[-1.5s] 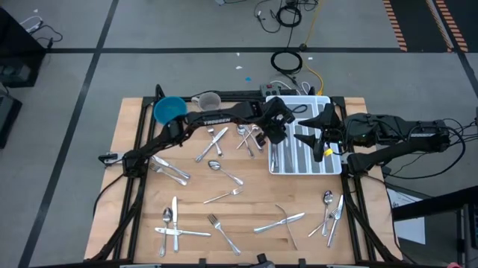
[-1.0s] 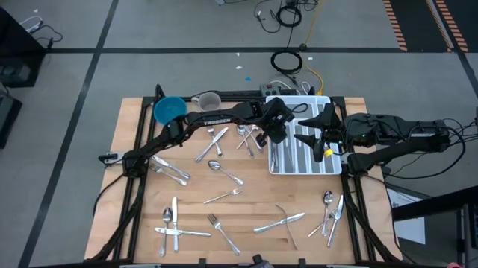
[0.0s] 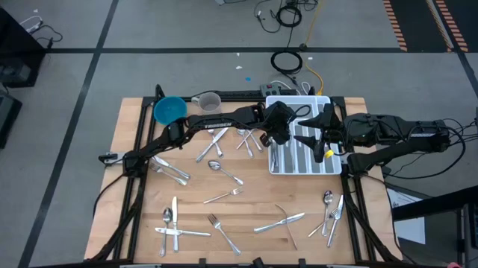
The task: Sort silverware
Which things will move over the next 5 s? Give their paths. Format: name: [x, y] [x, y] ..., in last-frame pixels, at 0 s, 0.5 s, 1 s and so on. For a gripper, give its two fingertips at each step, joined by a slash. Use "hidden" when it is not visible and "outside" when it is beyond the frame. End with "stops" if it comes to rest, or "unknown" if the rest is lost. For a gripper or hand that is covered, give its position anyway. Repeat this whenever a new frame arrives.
robot's left gripper: [290, 131]/[289, 131] [288, 129]/[288, 130] [279, 133]/[279, 134] [281, 132]/[278, 135] [278, 115]/[273, 124] [248, 102]/[244, 112] [212, 86]/[204, 100] [202, 93]/[194, 107] [202, 95]/[194, 108] stops
robot's right gripper: [294, 136]/[298, 124] [294, 137]/[298, 124] [294, 137]/[298, 124] [294, 137]/[298, 124] [298, 134]/[304, 122] [299, 138]/[309, 131] [278, 139]/[286, 131] [279, 136]/[285, 128] [276, 140]/[280, 131] [274, 137]/[276, 131] [275, 140]/[276, 139]

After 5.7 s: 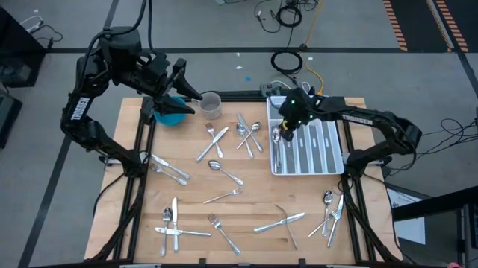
silver fork: [288, 226] [288, 226] [288, 226] [288, 226] [288, 226] [288, 226] [288, 226] [285, 215] [279, 188] [286, 167] [292, 145]
robot's left gripper: [202, 99]/[195, 112] [201, 100]/[194, 113] [201, 100]/[194, 113] [205, 100]/[198, 112] [206, 143]/[205, 152] [207, 153]/[209, 160] [200, 158]/[202, 164] [199, 155]/[202, 162] [199, 151]/[203, 157] [196, 142]/[202, 146] [195, 140]/[201, 144]
robot's right gripper: [278, 127]/[278, 127] [288, 129]/[288, 129] [291, 135]/[292, 135] [285, 124]/[288, 119] [305, 169]/[308, 162] [288, 198]/[292, 190] [281, 208]/[285, 201] [284, 204]/[284, 204] [273, 159]/[273, 159] [289, 136]/[289, 136] [288, 129]/[288, 129]

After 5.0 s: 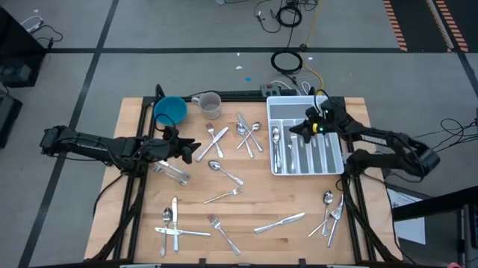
robot's right gripper: [288, 129]/[288, 129] [285, 130]/[285, 130] [285, 129]/[287, 127] [285, 112]/[288, 107] [325, 154]/[330, 148] [297, 159]/[300, 154] [253, 129]/[259, 124] [255, 130]/[254, 121] [253, 134]/[249, 126] [255, 132]/[253, 127] [256, 128]/[256, 128]

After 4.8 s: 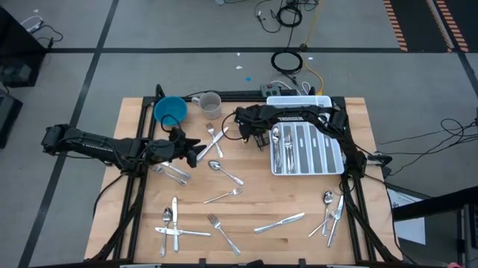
robot's right gripper: [256, 129]/[256, 129] [256, 132]/[256, 132] [272, 139]/[272, 139] [282, 136]/[282, 136] [295, 140]/[295, 140] [290, 140]/[290, 140] [284, 144]/[284, 144] [281, 143]/[281, 143] [277, 143]/[275, 143] [273, 141]/[267, 138] [251, 136]/[252, 130]

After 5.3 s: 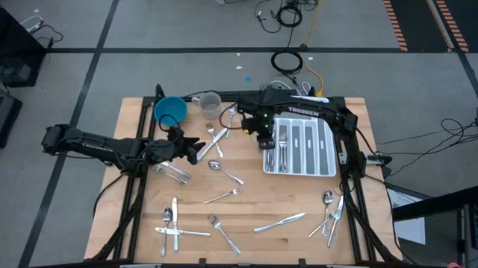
robot's left gripper: [200, 139]/[206, 144] [200, 138]/[205, 143] [197, 134]/[204, 138] [197, 133]/[203, 137] [195, 118]/[201, 120] [202, 134]/[207, 138] [191, 152]/[199, 155] [181, 166]/[183, 175] [171, 169]/[174, 179] [161, 172]/[171, 171] [161, 175]/[171, 171]
robot's right gripper: [262, 143]/[261, 137] [284, 143]/[282, 137] [294, 121]/[295, 113] [280, 141]/[279, 134] [252, 98]/[257, 93] [243, 107]/[245, 102] [278, 112]/[281, 105] [300, 114]/[303, 107] [301, 126]/[303, 120] stops

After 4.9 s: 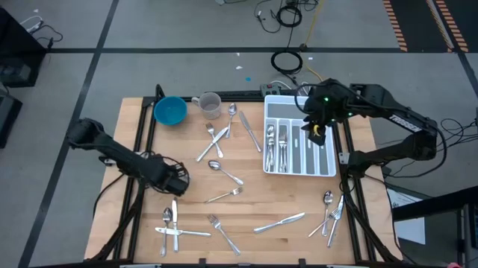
silver table knife: hidden hidden hidden hidden hidden [171, 167] [171, 167] [171, 167] hidden [176, 155] [176, 154]
robot's left gripper: [160, 176]/[170, 173] [165, 172]/[174, 168] [165, 165]/[175, 164] [179, 170]/[182, 179] [169, 168]/[168, 178] [166, 175]/[165, 185] [164, 171]/[166, 181] [165, 168]/[167, 177] [164, 168]/[166, 177] [169, 169]/[169, 170] [186, 169]/[186, 169]

